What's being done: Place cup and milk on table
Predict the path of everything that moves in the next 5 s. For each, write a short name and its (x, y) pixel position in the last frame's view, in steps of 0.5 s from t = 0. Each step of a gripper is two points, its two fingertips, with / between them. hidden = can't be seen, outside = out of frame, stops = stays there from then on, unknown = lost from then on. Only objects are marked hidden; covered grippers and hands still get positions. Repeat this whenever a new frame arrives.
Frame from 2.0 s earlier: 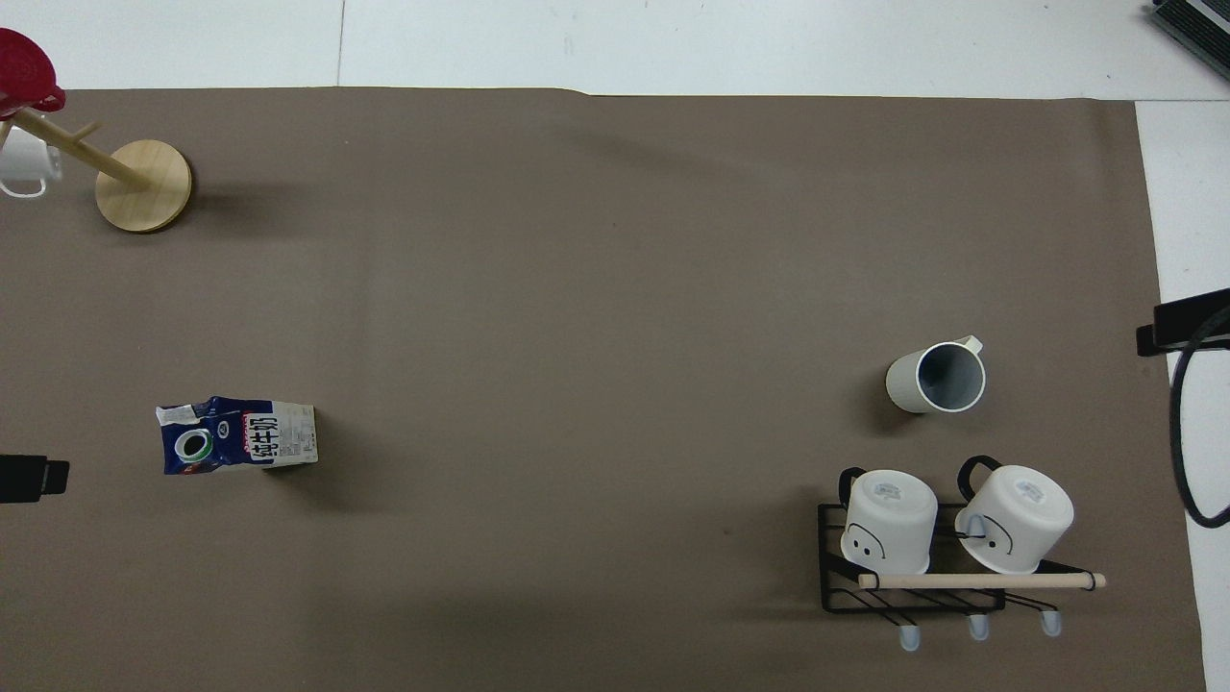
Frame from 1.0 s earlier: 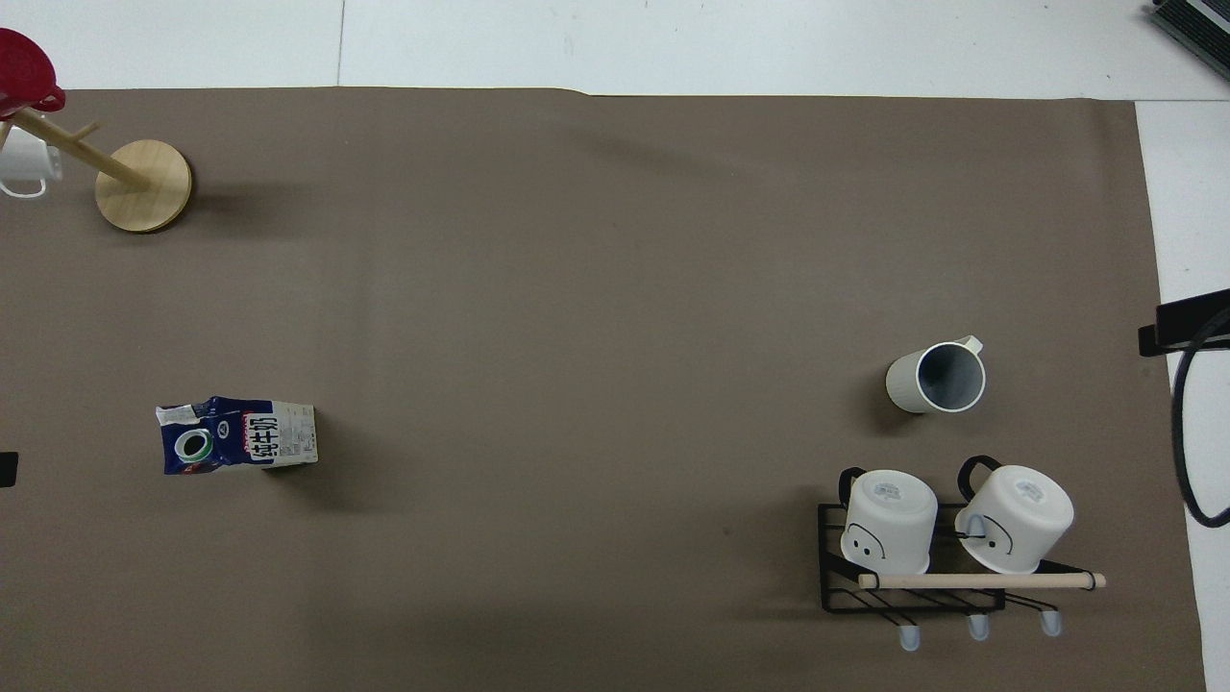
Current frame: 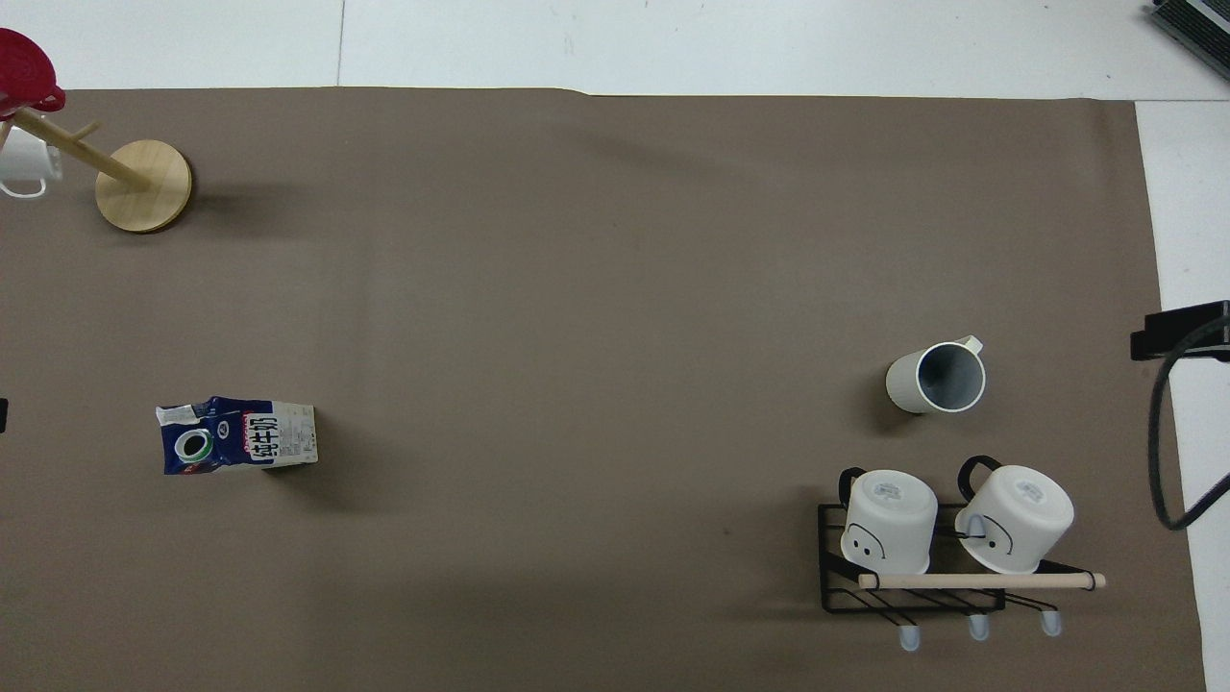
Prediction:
white cup with dark interior: (936, 379) (936, 379) (936, 379) (936, 379) (936, 379) (936, 379) (935, 366) (870, 356) (759, 365) hidden hidden
robot's left gripper: outside outside (20, 371)/outside (66, 332)/outside (69, 332)/outside (104, 339)/outside (107, 340)/outside (137, 372)/(31, 375) (172, 422)/(73, 426) (213, 417)/(120, 418) (237, 420)/(150, 420)
robot's right gripper: outside/(1142, 345) (1180, 352)/(1075, 346) (1020, 360)/(936, 363) (966, 371)/(892, 375) (945, 374)/(876, 380) (917, 377)/(886, 380) (906, 367)/(903, 368) (837, 348)/(833, 348) (714, 359)/(711, 358) (631, 374)/(628, 373) (602, 360)/(599, 359)

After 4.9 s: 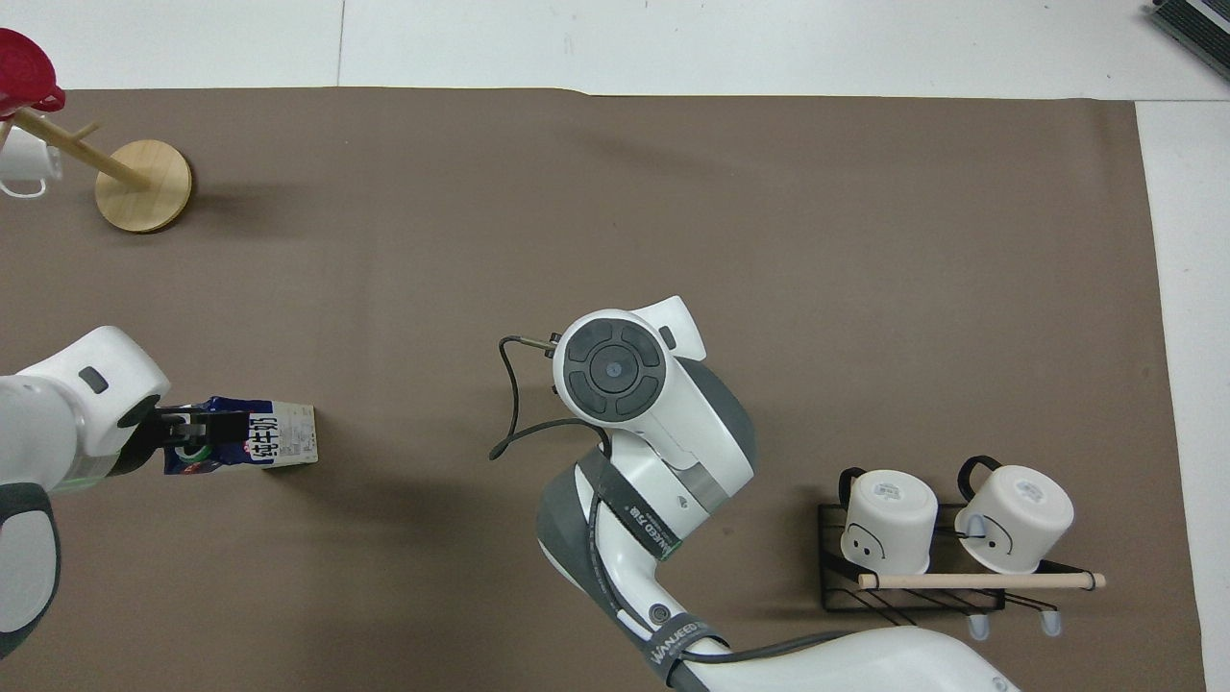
blue milk carton: (238, 434) (238, 434) (240, 434) (243, 431) (338, 411) (441, 382) (481, 369) (506, 377) (519, 377) stops
robot's left gripper: (235, 420)/(148, 421) (249, 427)/(168, 426) (238, 426)/(185, 426) (235, 421)/(182, 422) (319, 408)/(271, 411) (460, 365)/(415, 367) (485, 353)/(442, 356) (510, 361)/(467, 365) (523, 363)/(476, 367) (538, 358)/(459, 365) (474, 348)/(382, 359)
robot's right gripper: (604, 362)/(600, 361) (602, 363)/(599, 362) (612, 367)/(589, 359) (645, 349)/(576, 326) (785, 303)/(703, 287) (907, 306)/(815, 295) (1067, 314)/(967, 303) (1199, 330)/(1084, 310) outside/(1169, 325) outside/(1140, 344) outside/(1146, 357)

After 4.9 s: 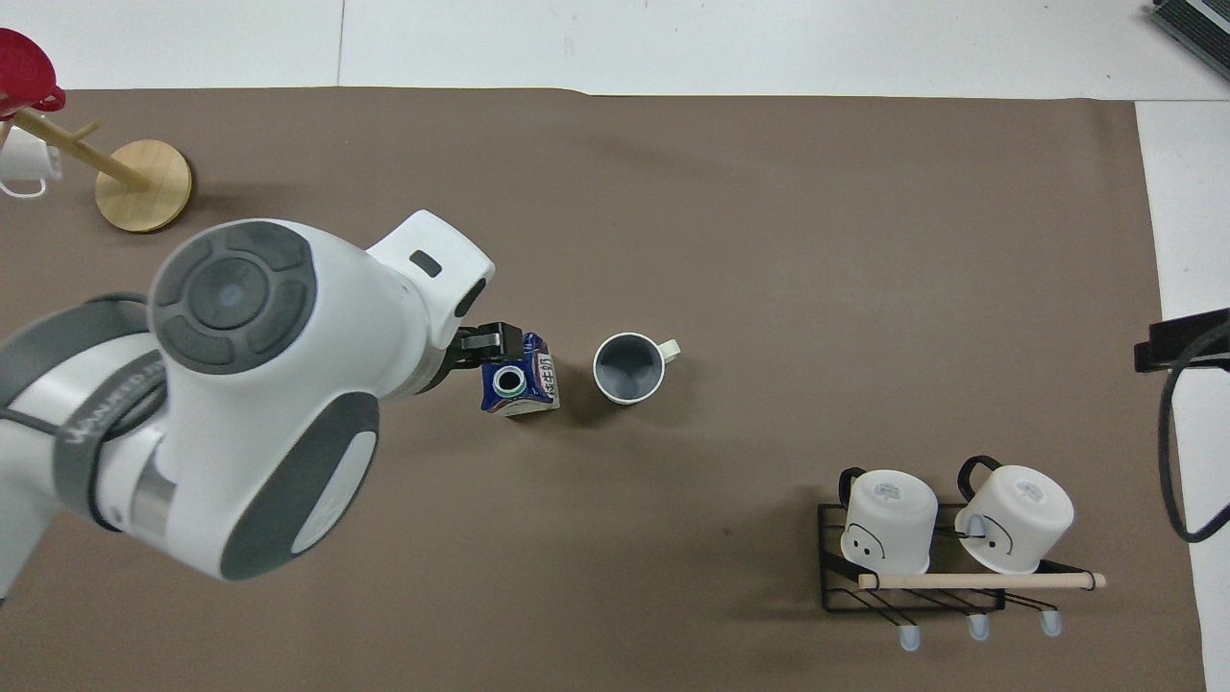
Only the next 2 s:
robot's left gripper: (489, 350)/(399, 361) (300, 339)/(196, 344) (166, 343)/(55, 346) (105, 356)/outside (108, 359)/outside

